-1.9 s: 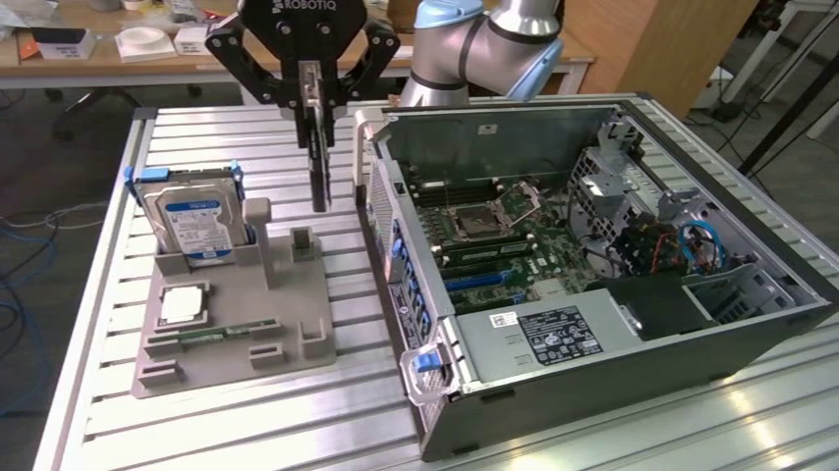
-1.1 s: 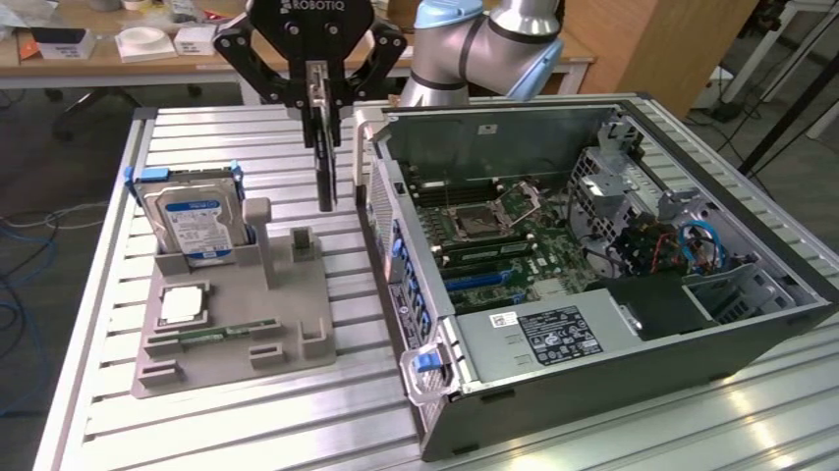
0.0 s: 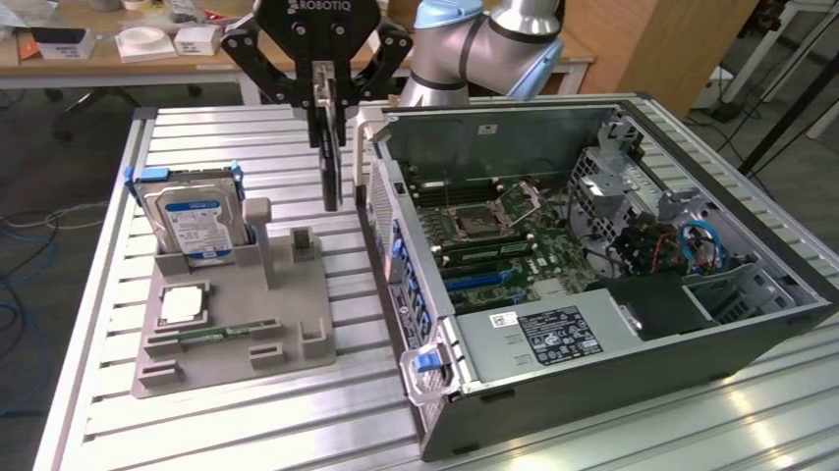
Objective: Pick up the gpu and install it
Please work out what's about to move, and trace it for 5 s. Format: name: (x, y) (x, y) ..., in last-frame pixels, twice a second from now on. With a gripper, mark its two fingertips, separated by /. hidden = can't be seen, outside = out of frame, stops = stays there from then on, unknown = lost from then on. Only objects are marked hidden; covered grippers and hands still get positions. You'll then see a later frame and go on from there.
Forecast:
black graphics card: (329, 143) (332, 143) (334, 143) (337, 143) (338, 143) (341, 143) (345, 143) (350, 143) (354, 143) (358, 143) (362, 143)
gripper: (337, 143)/(318, 144) (339, 143)/(320, 144) (341, 143)/(321, 144) (342, 143)/(323, 144) (346, 143)/(328, 144) (347, 144)/(328, 144) (352, 143)/(333, 144) (359, 143)/(340, 144) (363, 142)/(344, 143) stops

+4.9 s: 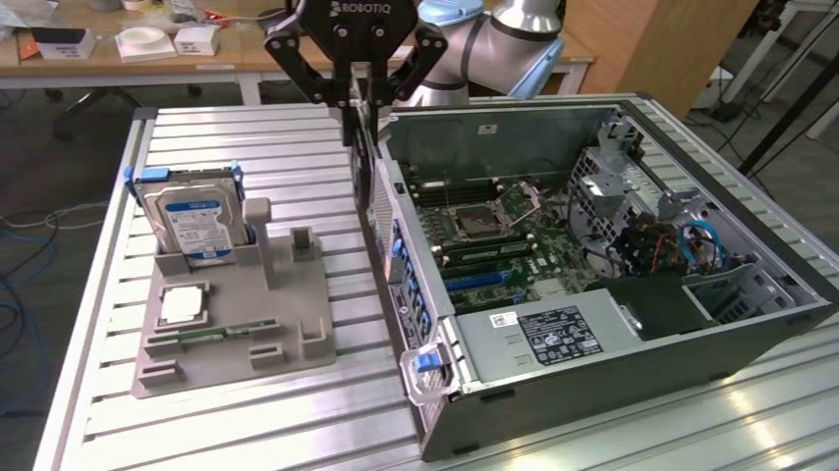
black graphics card: (362, 143) (364, 143) (367, 143) (369, 143) (372, 143) (374, 143) (376, 143) (378, 143) stops
gripper: (368, 142)/(349, 143) (370, 142)/(352, 143) (373, 142)/(355, 143) (375, 142)/(357, 143) (377, 142)/(359, 143) (379, 142)/(361, 143) (381, 142)/(363, 142) (382, 142)/(364, 142) stops

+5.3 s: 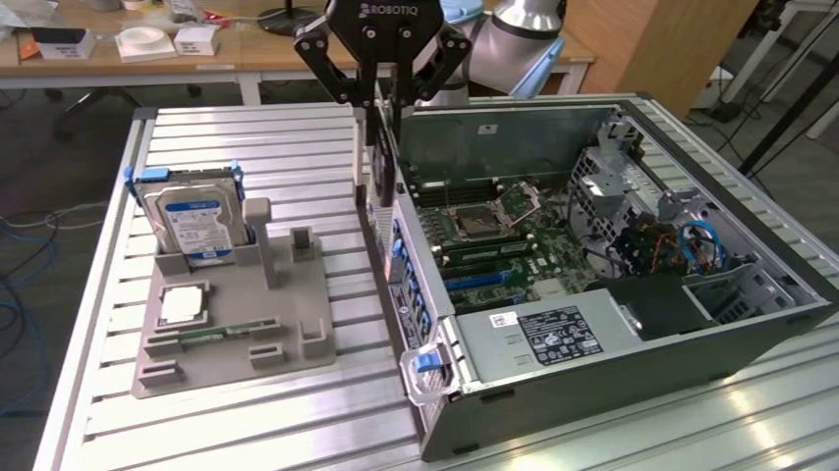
black graphics card: (384, 143) (386, 143) (387, 143) (389, 143) (390, 143) (391, 143) (395, 143) (401, 143) (412, 142) (423, 141) (431, 141)
gripper: (389, 141)/(371, 142) (391, 141)/(373, 142) (393, 142)/(375, 142) (394, 142)/(377, 143) (395, 142)/(378, 143) (396, 142)/(378, 143) (397, 142)/(380, 143) (405, 142)/(388, 143) (418, 141)/(400, 142) (427, 140)/(410, 141) (434, 140)/(417, 141)

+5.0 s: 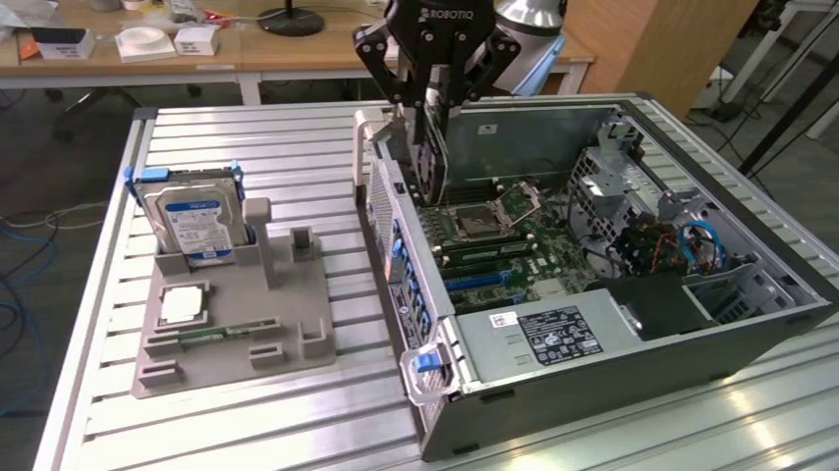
black graphics card: (431, 141) (436, 141) (443, 141) (451, 141) (459, 140) (465, 140) (470, 139) (474, 139) (478, 139) stops
gripper: (434, 140)/(417, 141) (440, 140)/(423, 140) (444, 140)/(427, 140) (452, 139)/(435, 140) (462, 138)/(446, 139) (471, 138)/(454, 139) (476, 138)/(460, 138) (479, 138)/(463, 138) (481, 137)/(465, 138) stops

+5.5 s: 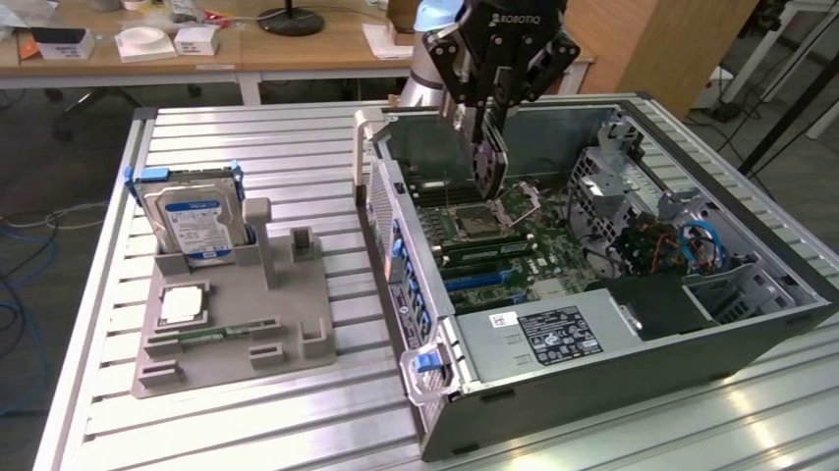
black graphics card: (486, 139) (489, 138) (492, 138) (495, 137) (500, 137) (505, 137) (510, 136) stops
gripper: (488, 138)/(473, 138) (491, 138)/(475, 138) (493, 137)/(478, 138) (498, 137)/(483, 138) (503, 137)/(487, 138) (508, 136)/(493, 137) (514, 136)/(499, 137) stops

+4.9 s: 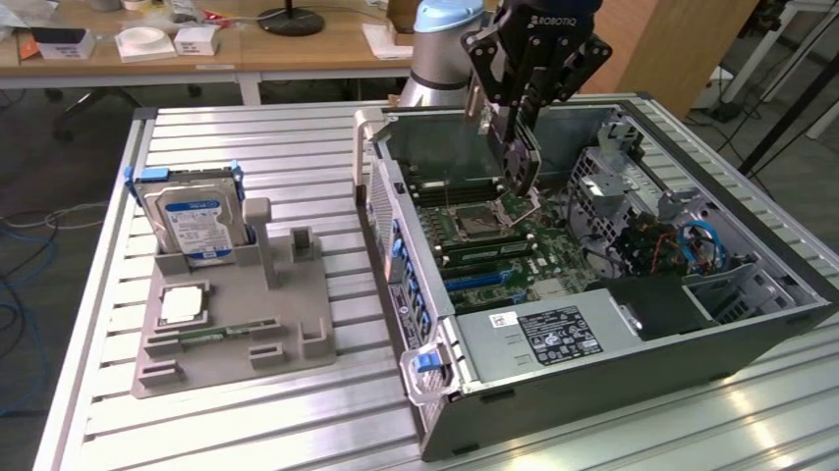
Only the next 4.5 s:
black graphics card: (515, 136) (518, 135) (522, 135) (528, 134) (533, 133) stops
gripper: (519, 136)/(504, 136) (520, 136)/(505, 136) (526, 135)/(511, 136) (534, 134)/(519, 135) (541, 134)/(526, 135) (545, 133)/(531, 134) stops

